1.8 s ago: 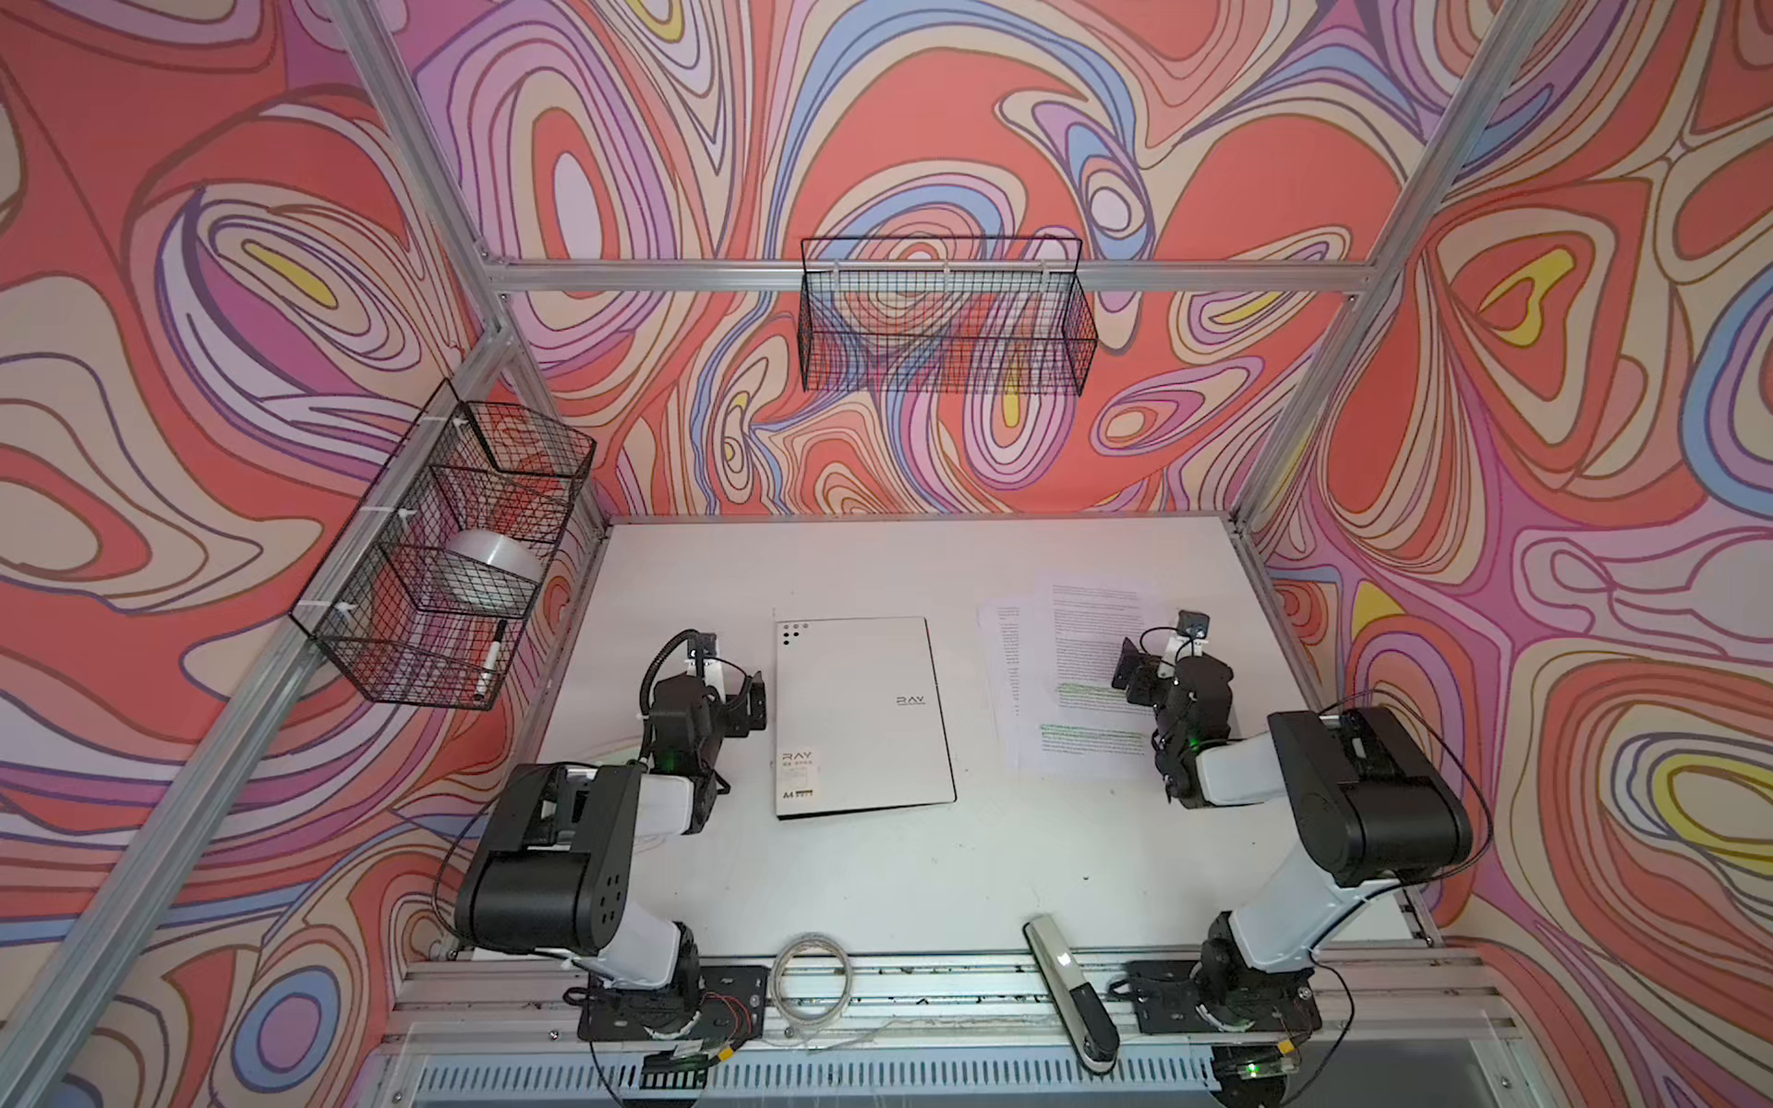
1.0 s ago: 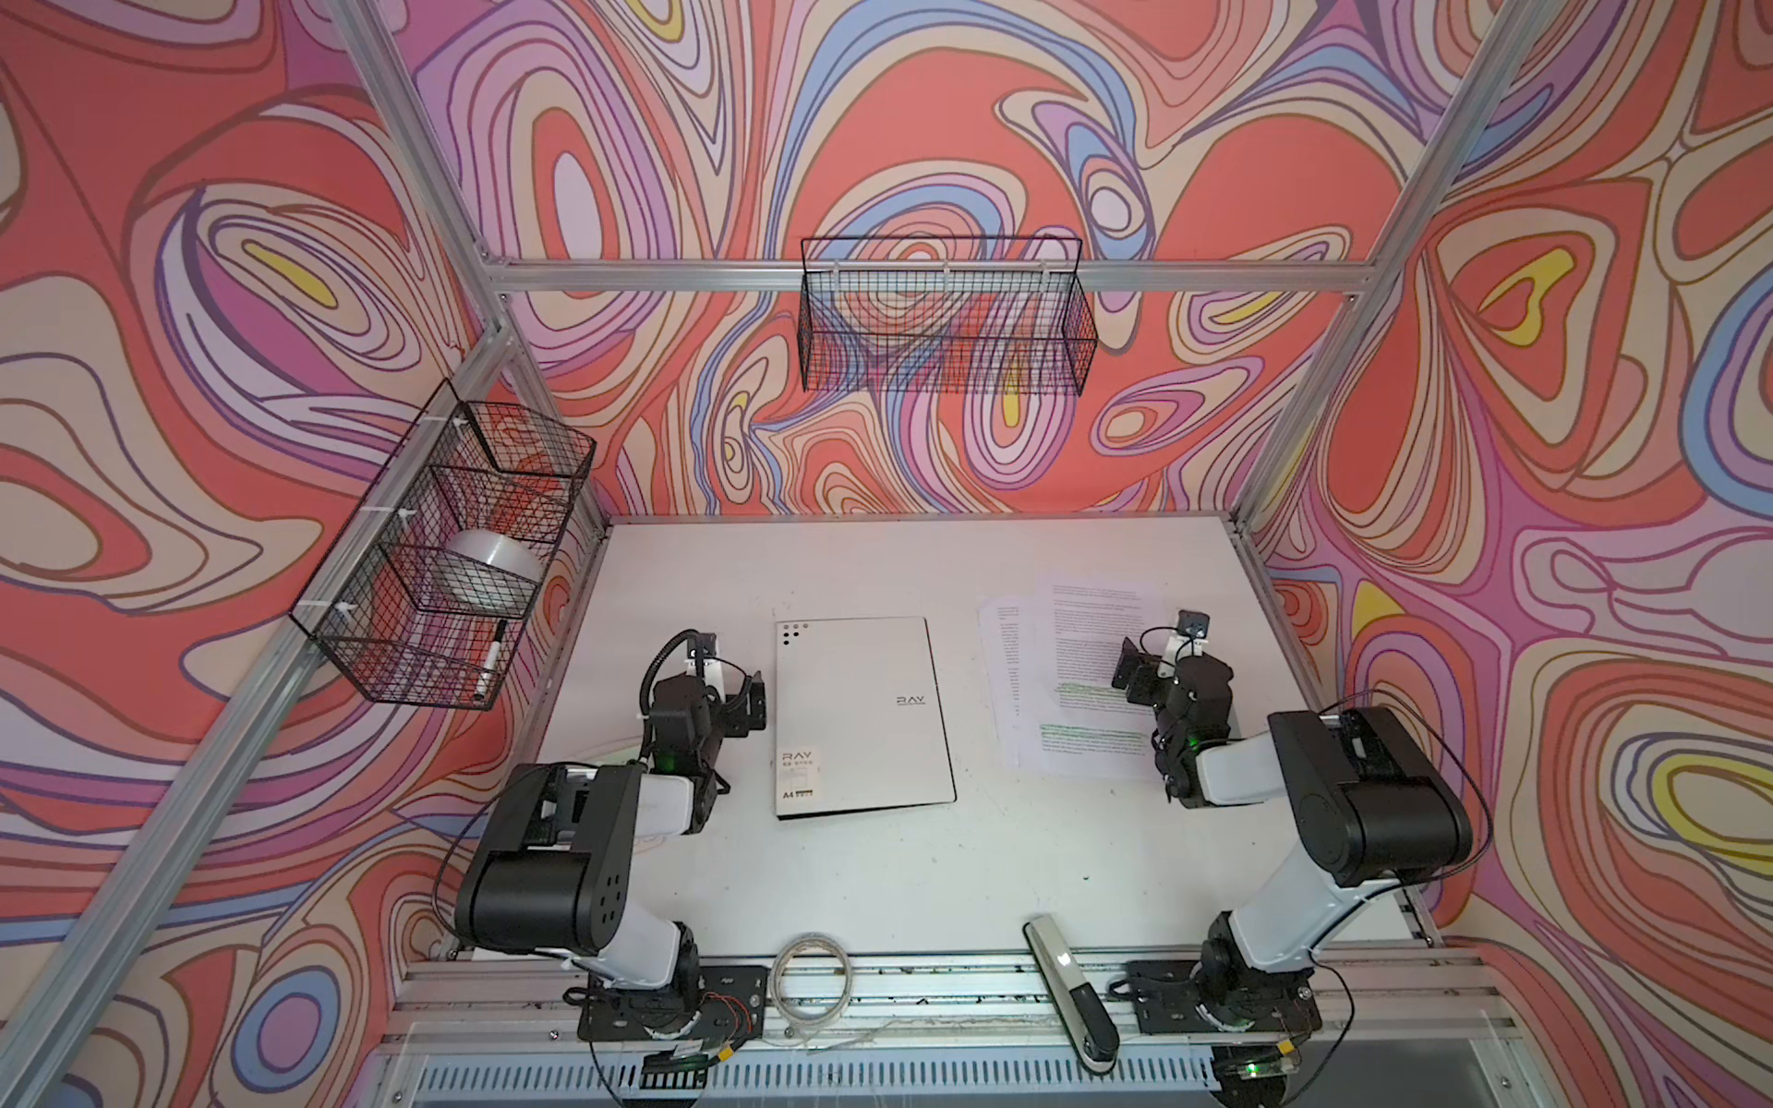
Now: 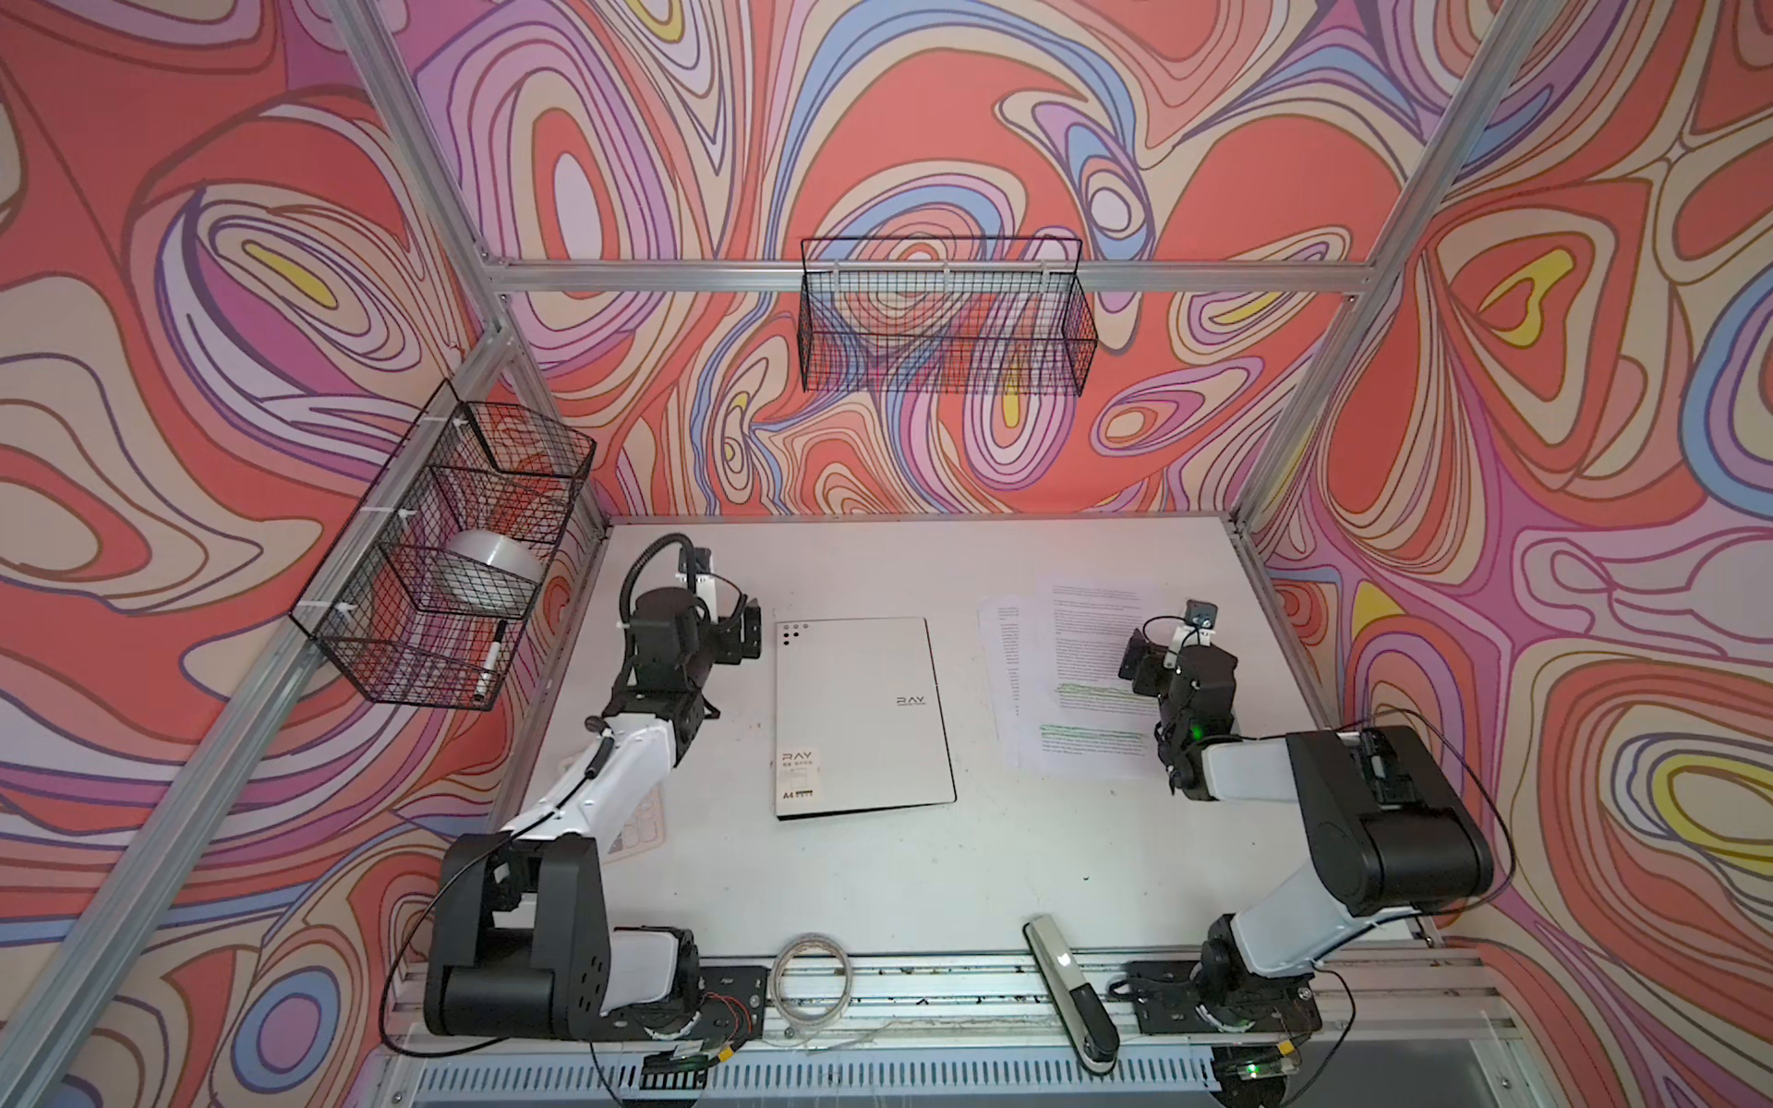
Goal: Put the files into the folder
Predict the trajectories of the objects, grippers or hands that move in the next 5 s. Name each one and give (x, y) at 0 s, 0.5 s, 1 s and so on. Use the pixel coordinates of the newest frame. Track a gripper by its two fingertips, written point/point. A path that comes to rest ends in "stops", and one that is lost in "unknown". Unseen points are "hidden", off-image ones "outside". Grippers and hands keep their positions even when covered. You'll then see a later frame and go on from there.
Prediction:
white folder with black interior: (862, 715) (862, 715) (862, 715) (862, 715) (862, 715) (876, 711) (891, 707) (902, 703) stops
left gripper: (756, 609)/(743, 607) (777, 653)/(777, 620) (790, 686)/(790, 648) (806, 730)/(804, 689) (821, 745)/(816, 704) (846, 719)/(837, 678) (854, 697)/(843, 656) (850, 684)/(841, 642) stops
right gripper: (1125, 645)/(1144, 637) (1132, 579)/(1139, 543) (1114, 664)/(1102, 631) (1072, 717)/(1045, 689) (1037, 737)/(1007, 716) (1015, 741)/(983, 722) (985, 763)/(950, 738) (949, 793)/(912, 760) (922, 808)/(886, 768) (913, 799)/(884, 757) (917, 793)/(897, 749)

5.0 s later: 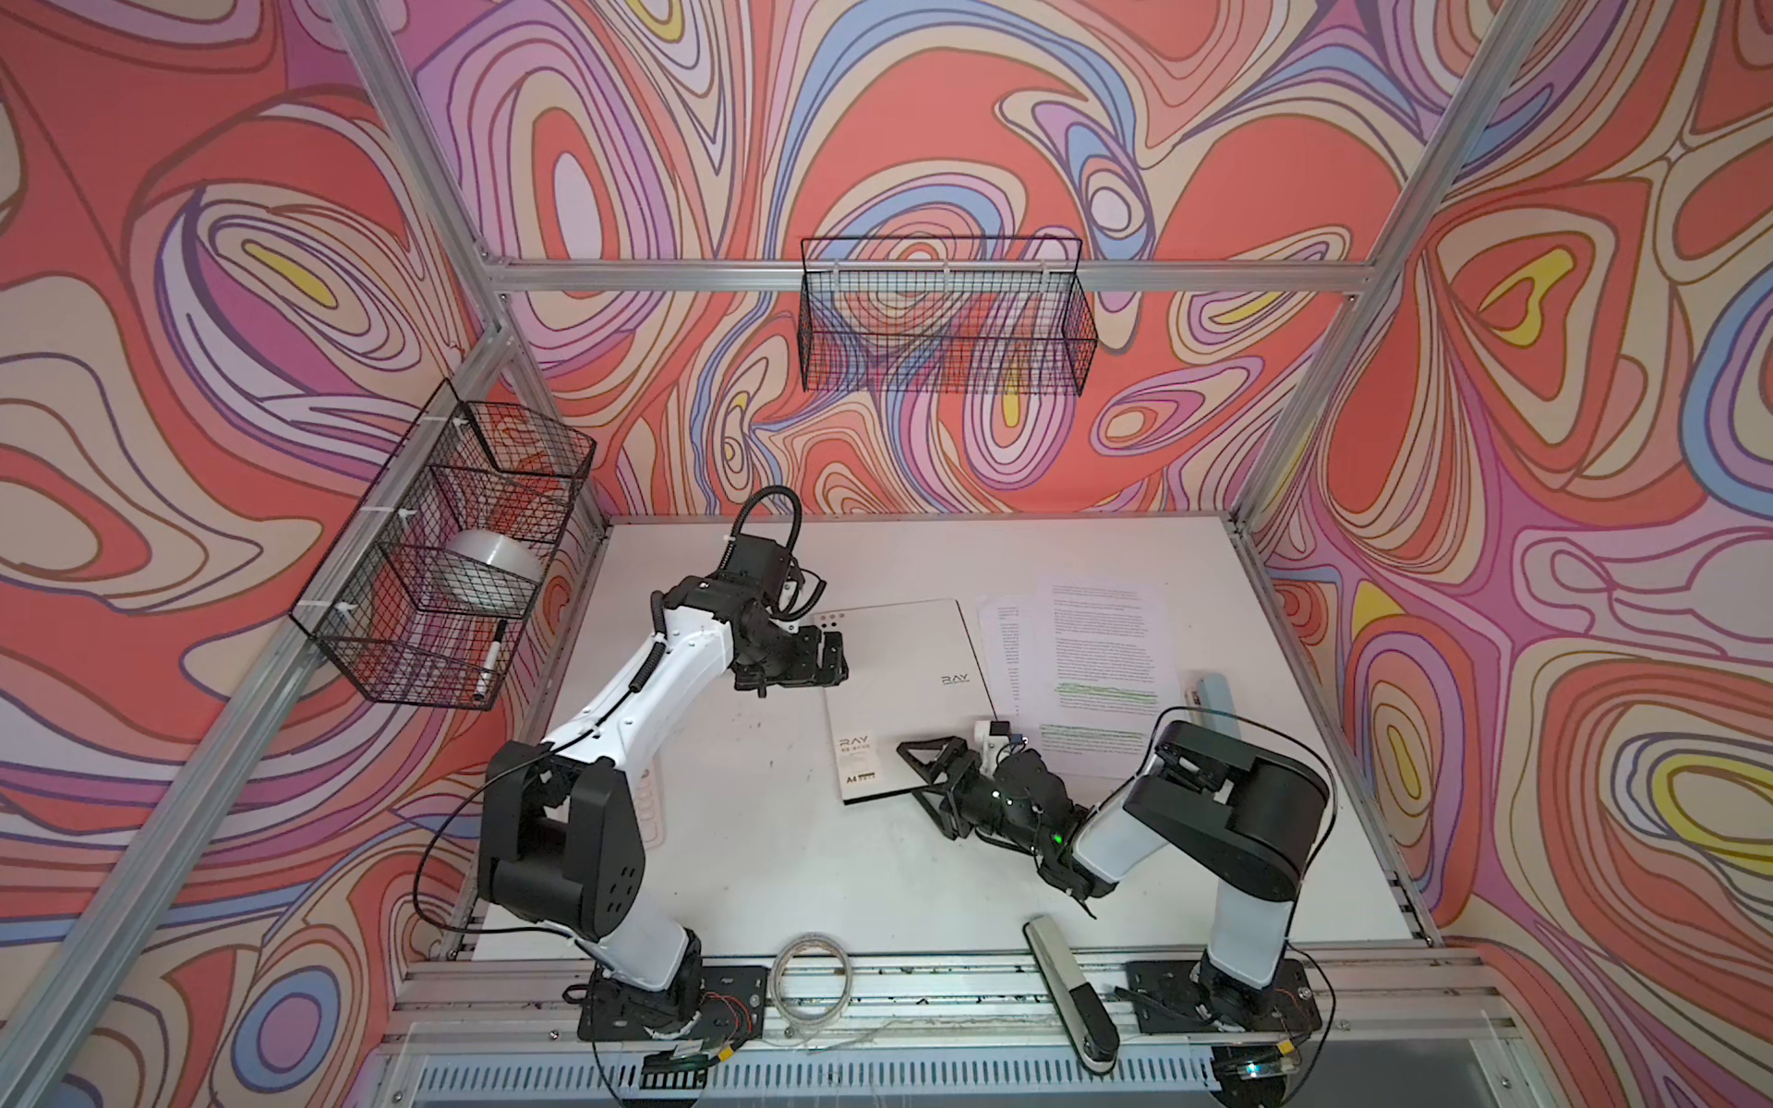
white folder with black interior: (909, 698) (905, 685) (903, 667) (905, 666) (905, 660) (903, 651) (894, 639) (880, 627) (873, 624) (865, 626) (857, 629)
left gripper: (848, 676)/(839, 634) (848, 676)/(839, 634) (848, 676)/(839, 635) (848, 685)/(839, 644) (848, 691)/(839, 649) (849, 694)/(841, 652) (843, 685)/(830, 645) (837, 645)/(818, 607) (844, 595)/(822, 559) (852, 573)/(830, 537) (849, 560)/(828, 524)
right gripper: (917, 792)/(897, 748) (914, 772)/(888, 733) (903, 748)/(876, 712) (901, 750)/(876, 716) (878, 753)/(873, 715) (853, 755)/(871, 711) (846, 747)/(865, 697) (832, 739)/(849, 679) (822, 737)/(831, 670) (808, 737)/(802, 668) (790, 726)/(777, 666)

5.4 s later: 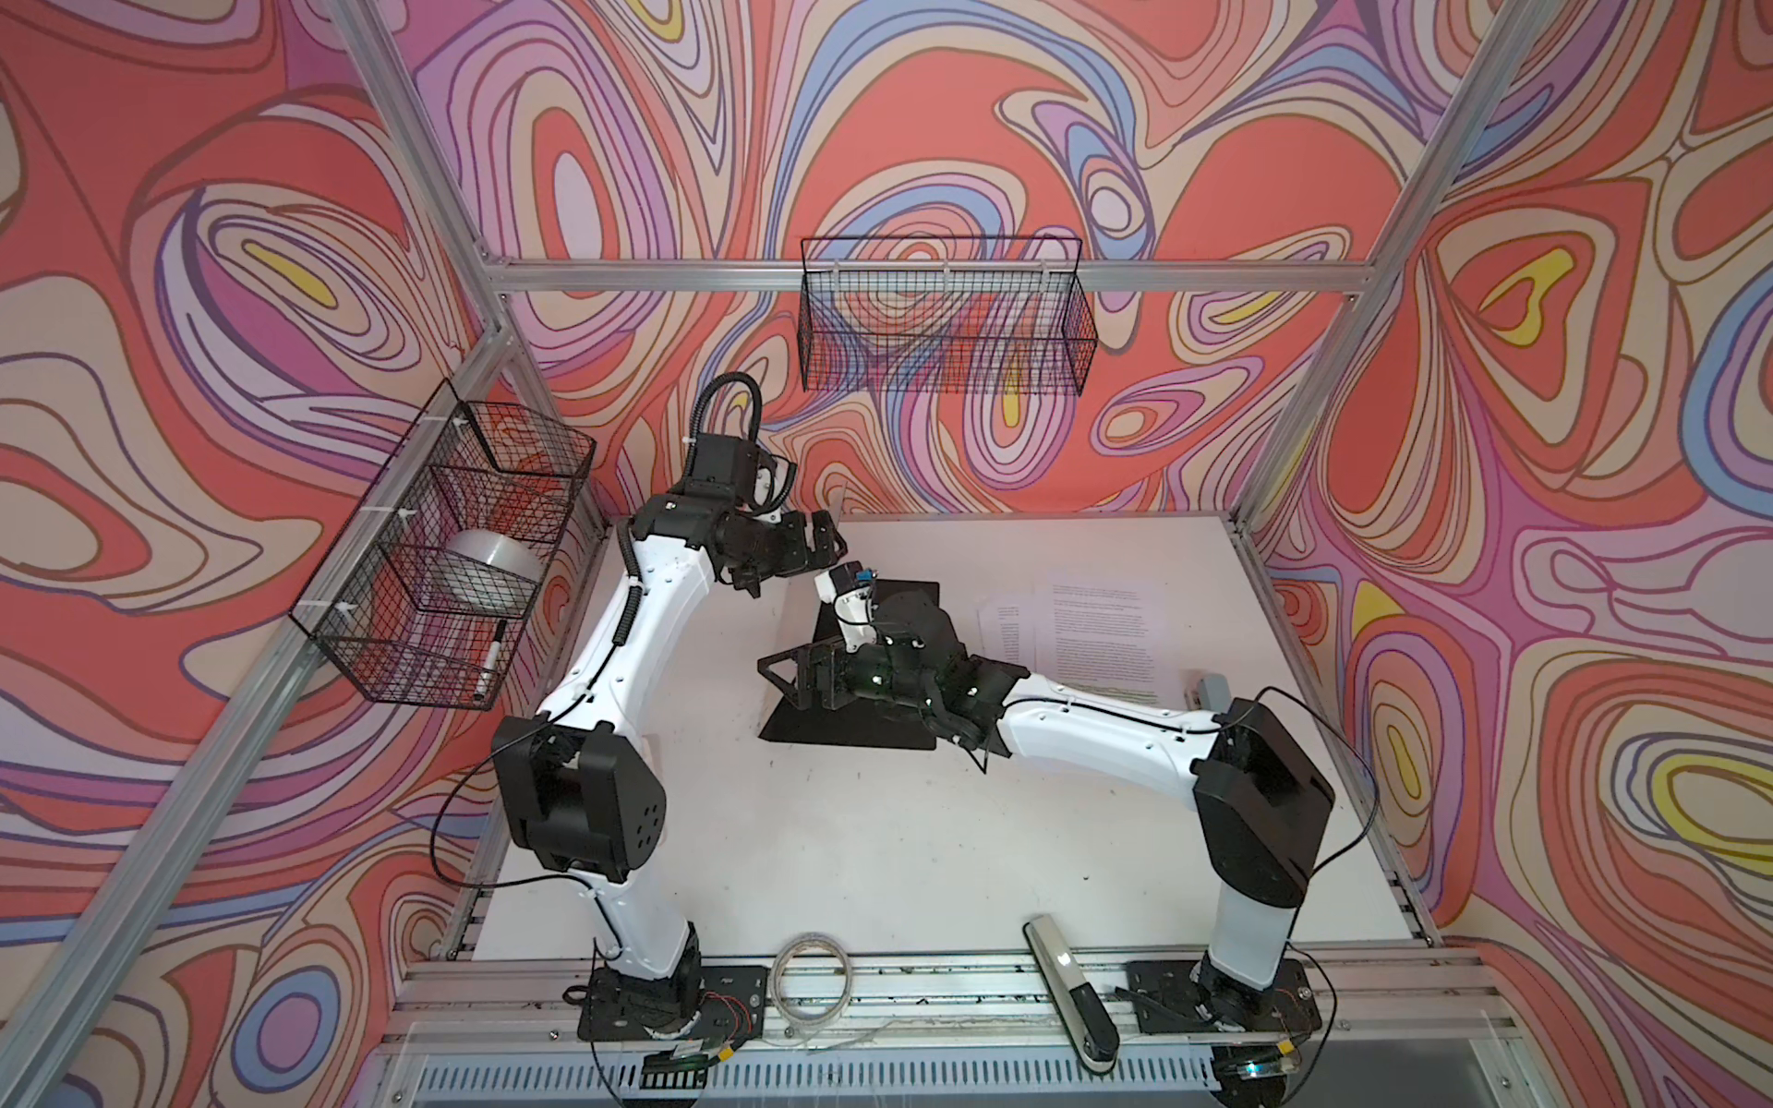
left gripper: (845, 551)/(826, 515) (823, 560)/(812, 529) (801, 568)/(792, 540) (787, 573)/(780, 547) (775, 580)/(770, 552) (762, 589)/(760, 554) (746, 603)/(743, 569) (738, 613)/(734, 580) stops
right gripper: (776, 717)/(759, 665) (779, 698)/(745, 657) (768, 691)/(739, 654) (819, 675)/(798, 646) (884, 662)/(871, 641) (901, 674)/(890, 655) (904, 687)/(892, 669) (890, 697)/(876, 682) (871, 704)/(857, 690) stops

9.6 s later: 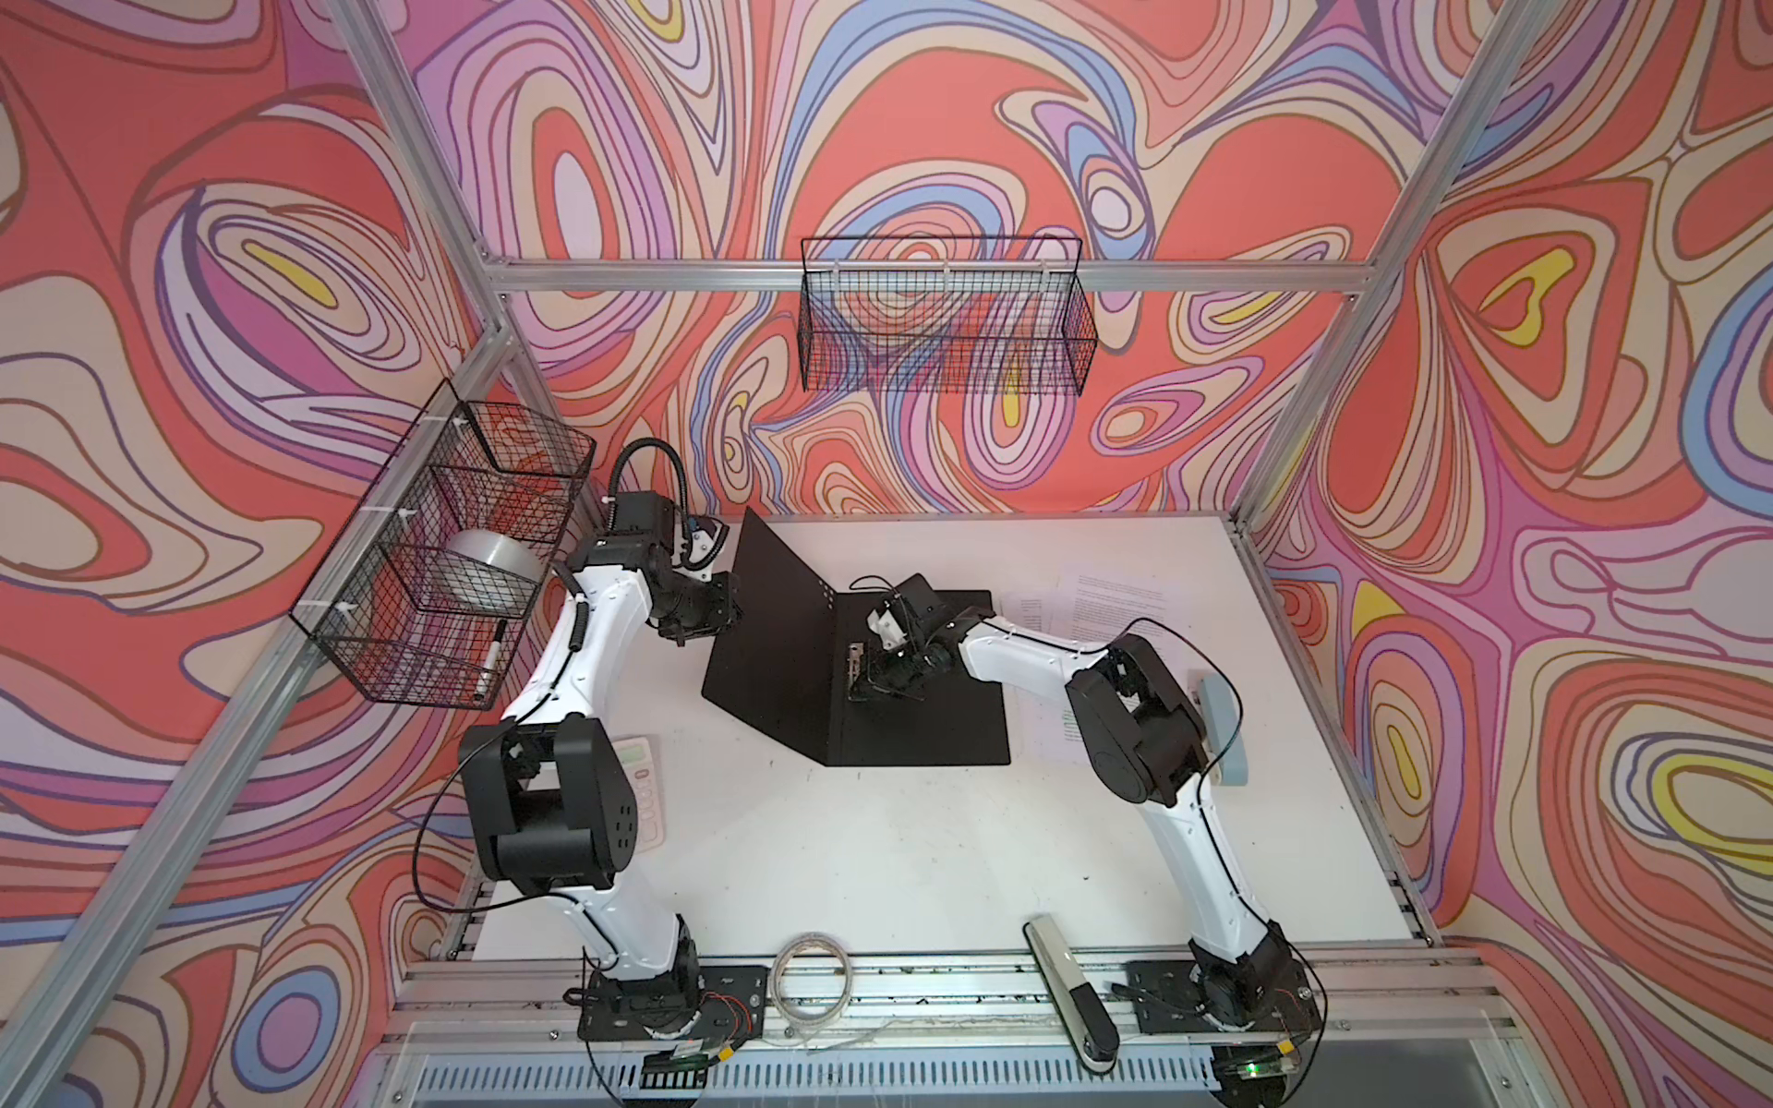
left gripper: (740, 615)/(734, 582) (740, 615)/(734, 582) (740, 615)/(734, 582) (740, 615)/(734, 582) (740, 615)/(734, 582) (740, 615)/(734, 582) (740, 615)/(734, 582) (740, 615)/(734, 582) (737, 619)/(731, 586) (734, 639)/(726, 605) (729, 658)/(721, 625)
right gripper: (864, 698)/(851, 690) (870, 692)/(856, 684) (870, 692)/(856, 684) (871, 692)/(858, 684) (872, 692)/(858, 683) (871, 687)/(857, 679) (870, 676)/(856, 668) (864, 663)/(850, 654) (862, 637)/(850, 623) (903, 676)/(892, 665) (924, 694)/(913, 683)

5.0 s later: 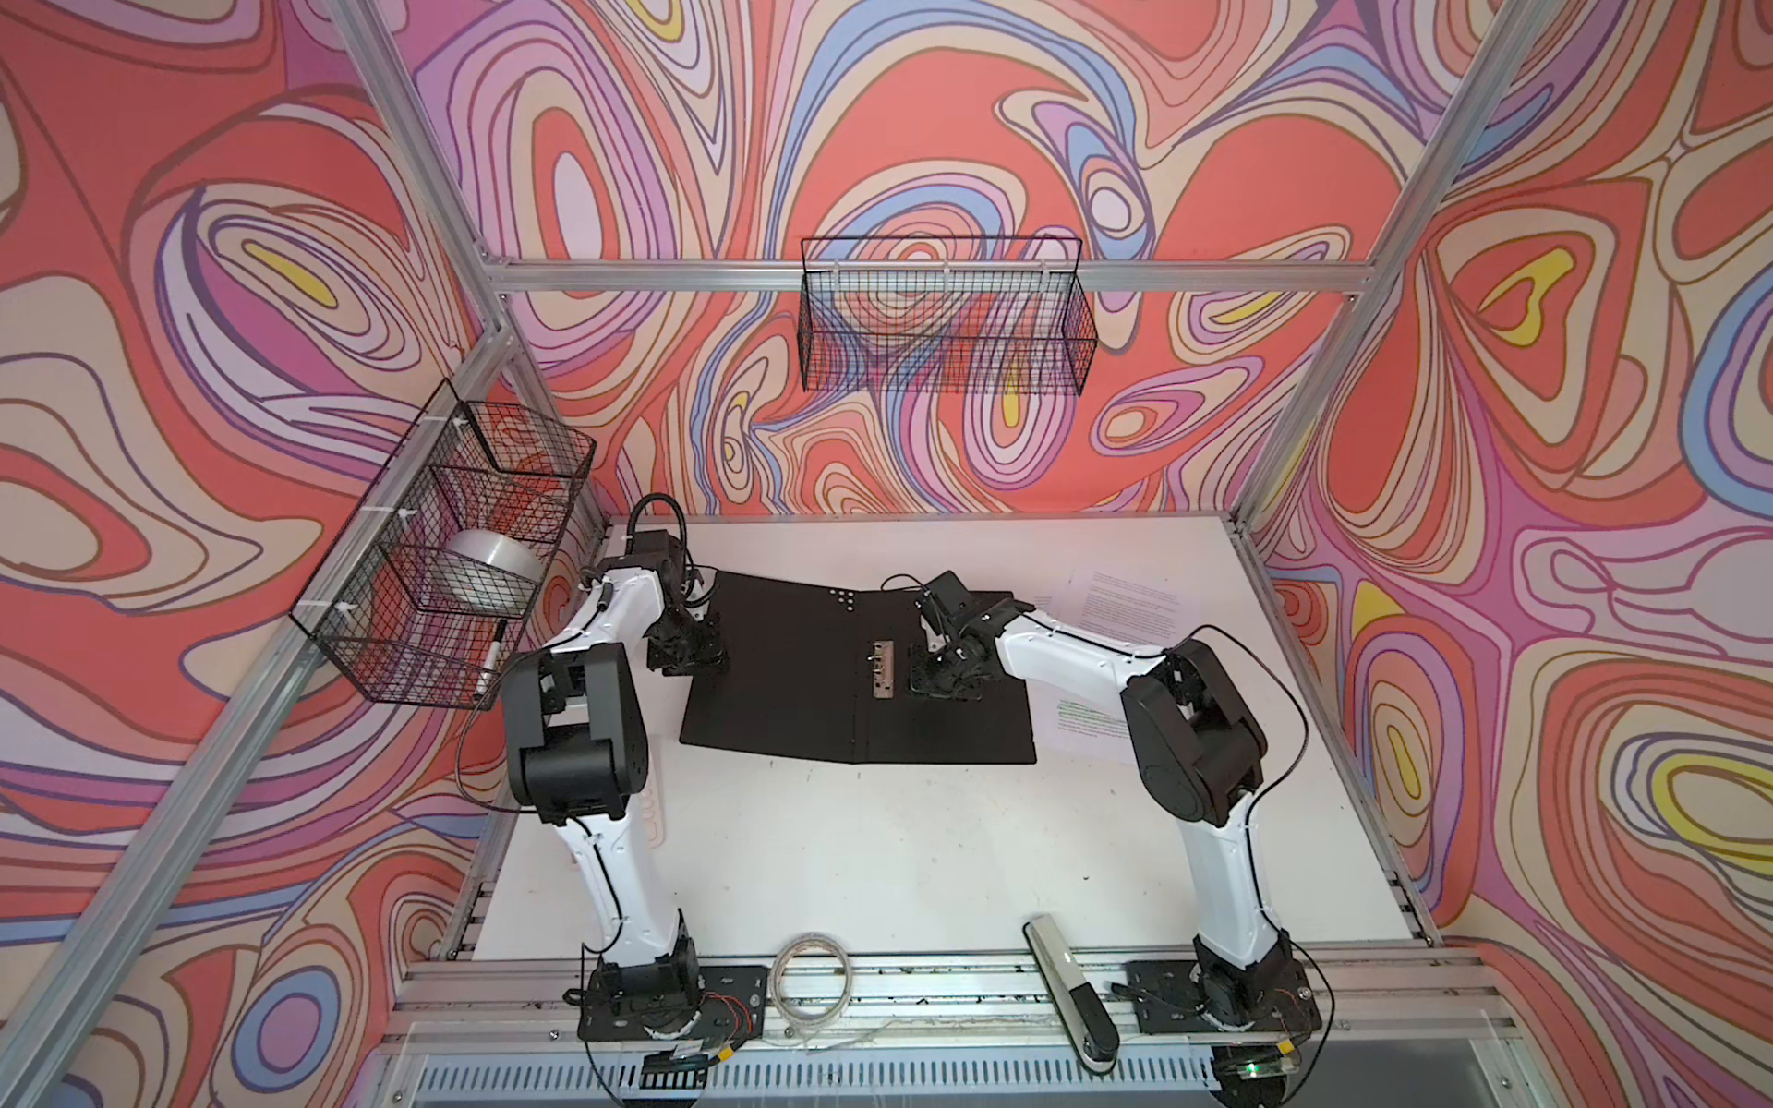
left gripper: (729, 659)/(720, 626) (723, 662)/(715, 626) (731, 643)/(721, 607) (731, 638)/(722, 601) (731, 643)/(722, 604) (739, 651)/(728, 613) (747, 659)/(734, 623) (753, 649)/(739, 615) (804, 658)/(801, 628) (838, 674)/(840, 643) (842, 689)/(846, 656)
right gripper: (925, 695)/(914, 684) (917, 695)/(906, 684) (894, 670)/(883, 659) (893, 670)/(882, 659) (899, 674)/(888, 664) (894, 662)/(885, 652) (890, 649)/(881, 641) (889, 620)/(879, 606) (1033, 653)/(1014, 634) (1116, 690)/(1093, 674) (1131, 707)/(1107, 694)

